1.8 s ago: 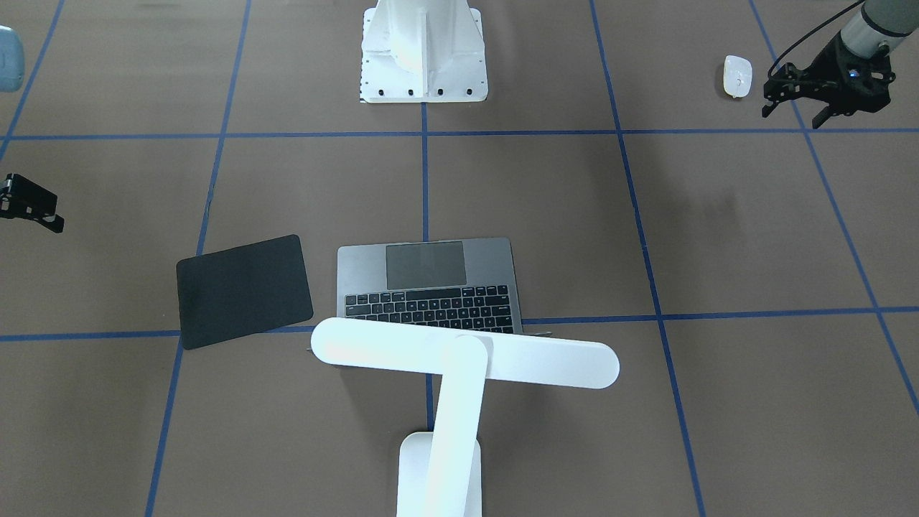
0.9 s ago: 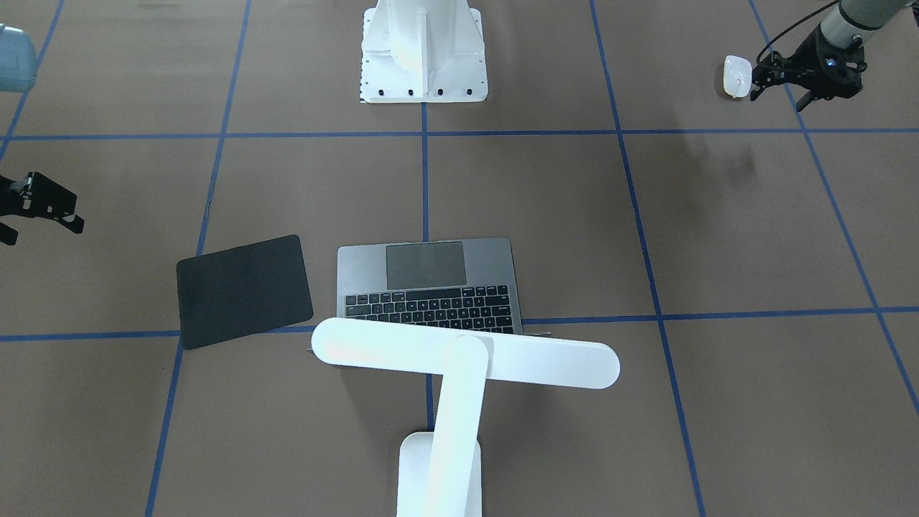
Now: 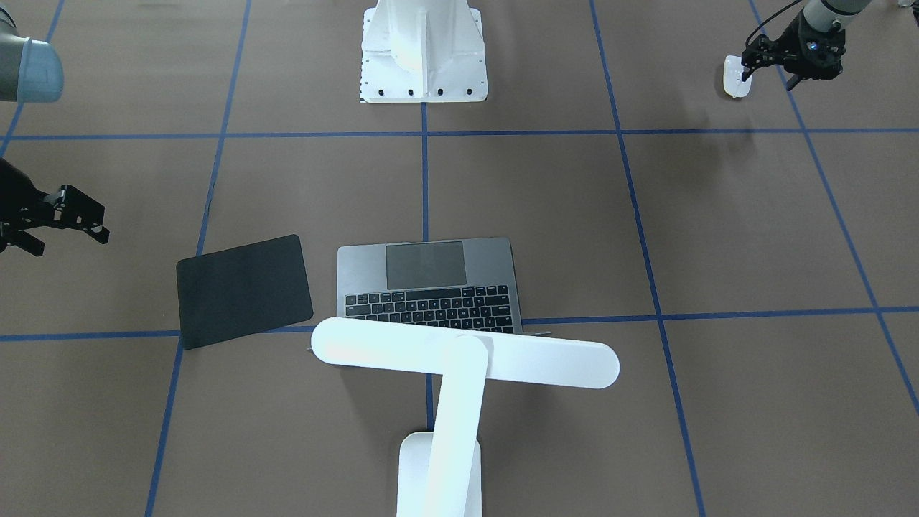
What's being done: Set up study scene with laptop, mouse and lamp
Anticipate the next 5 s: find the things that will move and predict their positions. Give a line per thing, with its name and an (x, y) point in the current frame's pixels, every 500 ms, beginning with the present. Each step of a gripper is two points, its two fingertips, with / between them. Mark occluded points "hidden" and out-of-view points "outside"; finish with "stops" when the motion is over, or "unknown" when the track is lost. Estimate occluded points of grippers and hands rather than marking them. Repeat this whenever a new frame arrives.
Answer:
white computer mouse: (737, 76) (737, 76) (737, 76) (737, 76) (737, 76) (737, 76) (737, 76) (736, 76) (734, 75) (714, 80) (682, 88)
robot's left gripper: (787, 89)/(745, 80) (766, 85)/(726, 77) (760, 83)/(720, 76) (751, 82)/(712, 76) (759, 81)/(720, 73) (758, 82)/(719, 75) (756, 82)/(717, 75) (752, 82)/(719, 76) (746, 82)/(721, 76) (728, 78)/(704, 71) (694, 92)/(672, 84)
robot's right gripper: (106, 239)/(45, 251) (113, 243)/(52, 255) (119, 244)/(58, 256) (122, 245)/(62, 258) (125, 244)/(65, 257) stops

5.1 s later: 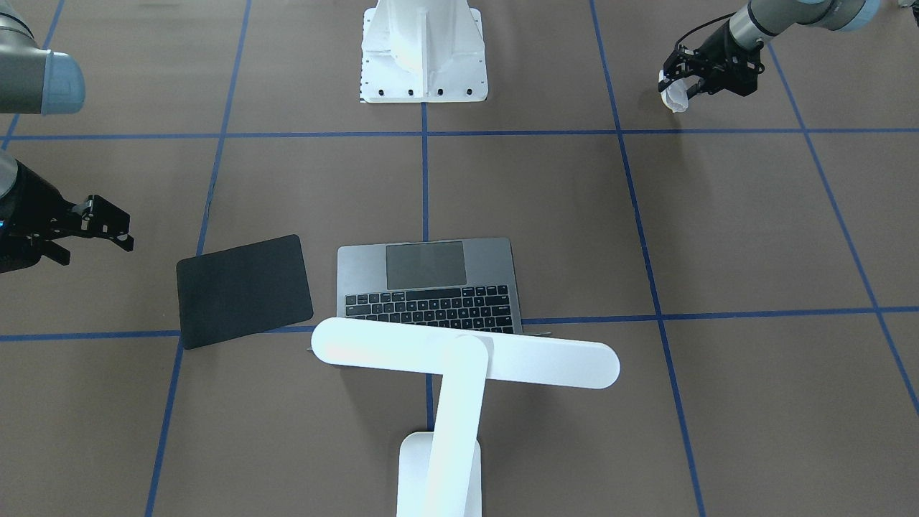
white computer mouse: (673, 90) (650, 104) (597, 127) (494, 168) (398, 208) (334, 238) (309, 254) (284, 271) (279, 273) stops
robot's left gripper: (684, 98)/(662, 89) (648, 120)/(626, 110) (583, 149)/(558, 139) (495, 181)/(466, 173) (402, 216)/(369, 213) (332, 251)/(297, 251) (312, 276)/(277, 277) (295, 267)/(260, 267) (288, 260)/(253, 261) (288, 262)/(248, 263) (289, 259)/(233, 260)
robot's right gripper: (131, 247)/(71, 260) (131, 253)/(71, 266) (128, 265)/(70, 278) (114, 268)/(56, 281) (82, 273)/(21, 283) stops

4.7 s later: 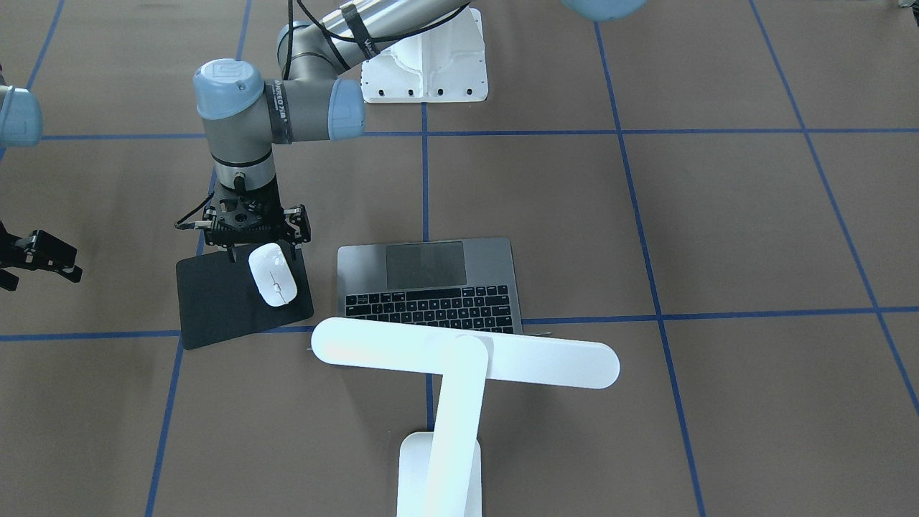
robot's left gripper: (292, 259)/(238, 260) (282, 261)/(225, 261) (347, 249)/(288, 248) (510, 262)/(455, 254) (692, 249)/(639, 234) (844, 226)/(785, 213) outside/(904, 202) outside outside outside outside
robot's right gripper: (77, 277)/(17, 285) (77, 278)/(17, 286) (69, 281)/(8, 289) (50, 283)/outside (44, 278)/outside (8, 251)/outside outside outside outside outside outside

